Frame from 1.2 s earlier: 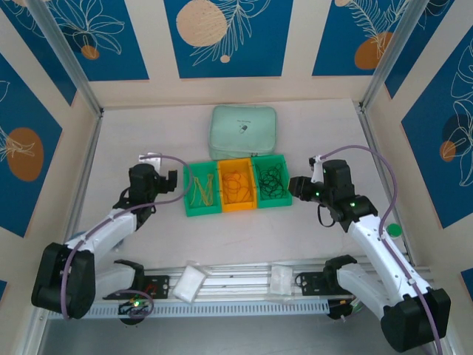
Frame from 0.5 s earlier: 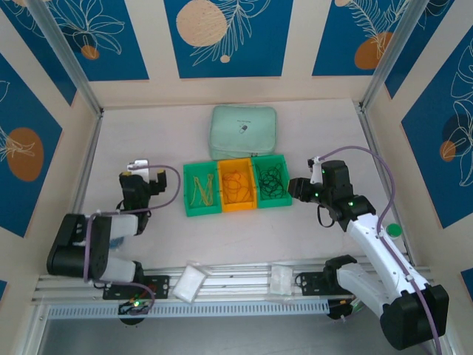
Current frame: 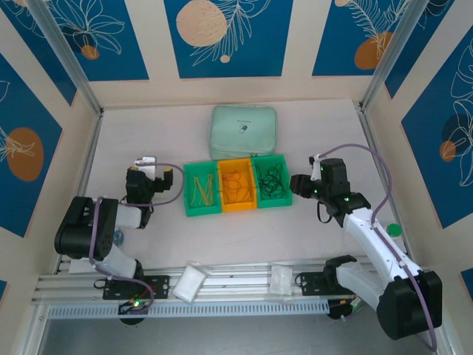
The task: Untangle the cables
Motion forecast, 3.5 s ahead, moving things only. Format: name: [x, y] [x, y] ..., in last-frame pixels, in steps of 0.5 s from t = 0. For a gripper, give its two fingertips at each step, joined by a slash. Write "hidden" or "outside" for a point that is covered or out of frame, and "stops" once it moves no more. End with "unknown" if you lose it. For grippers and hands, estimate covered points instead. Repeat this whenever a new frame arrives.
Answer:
robot's right gripper: [295, 180]/[306, 181] [312, 180]/[328, 183] [310, 171]/[325, 172] [306, 167]/[321, 167] [302, 163]/[320, 162] [298, 163]/[320, 162] stops

